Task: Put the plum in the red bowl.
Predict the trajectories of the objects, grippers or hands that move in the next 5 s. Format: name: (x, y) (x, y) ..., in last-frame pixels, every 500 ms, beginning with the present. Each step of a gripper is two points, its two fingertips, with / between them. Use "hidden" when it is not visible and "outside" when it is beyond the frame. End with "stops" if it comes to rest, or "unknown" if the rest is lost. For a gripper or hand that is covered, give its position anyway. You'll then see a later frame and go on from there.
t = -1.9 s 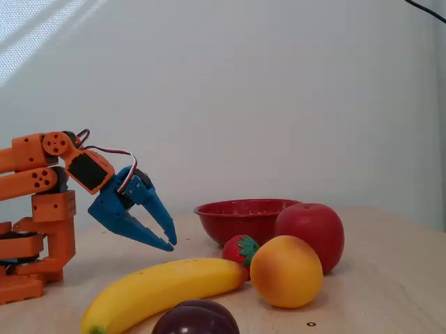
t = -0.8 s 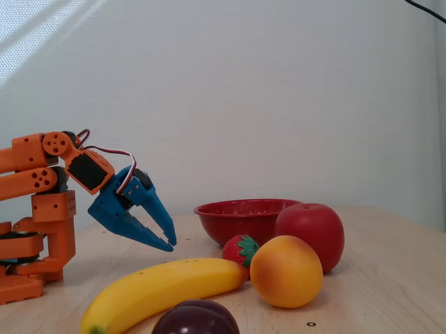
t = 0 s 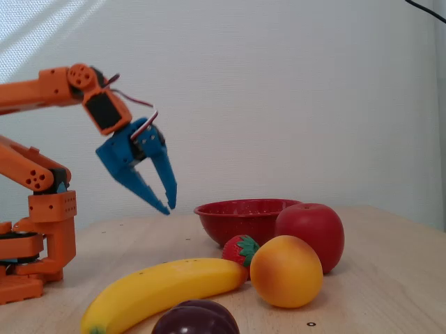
dark purple plum: (196, 333) (196, 333) (196, 333) (196, 333) (197, 333) (198, 333) (209, 333) (196, 333) (199, 333) (203, 333) (213, 331)
blue robot gripper: (168, 214)/(173, 208) (173, 171)/(178, 166) (168, 215)/(223, 205) (161, 240)/(242, 225) (152, 251)/(245, 232) (143, 263)/(248, 239) (138, 290)/(246, 273) (140, 322)/(256, 315) (140, 333)/(262, 332) (140, 333)/(261, 333) (145, 333)/(269, 333)

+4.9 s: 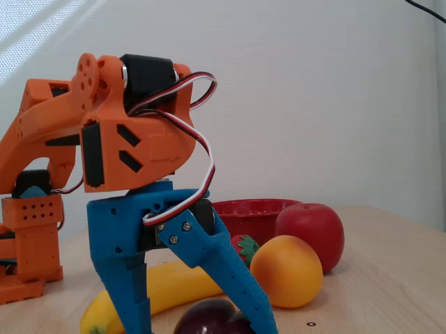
dark purple plum: (217, 333) (196, 324) (193, 270) (249, 97) (242, 142) (234, 187) (237, 216) (255, 219) (269, 221) stops
blue robot gripper: (146, 333)/(273, 333) (141, 333)/(253, 328) (153, 290)/(247, 273) (221, 121)/(288, 76) (217, 148)/(273, 114) (213, 176)/(258, 152) (211, 179)/(243, 163) (209, 145)/(226, 135) (206, 127)/(211, 122) (194, 172)/(198, 166) (182, 216)/(186, 210)

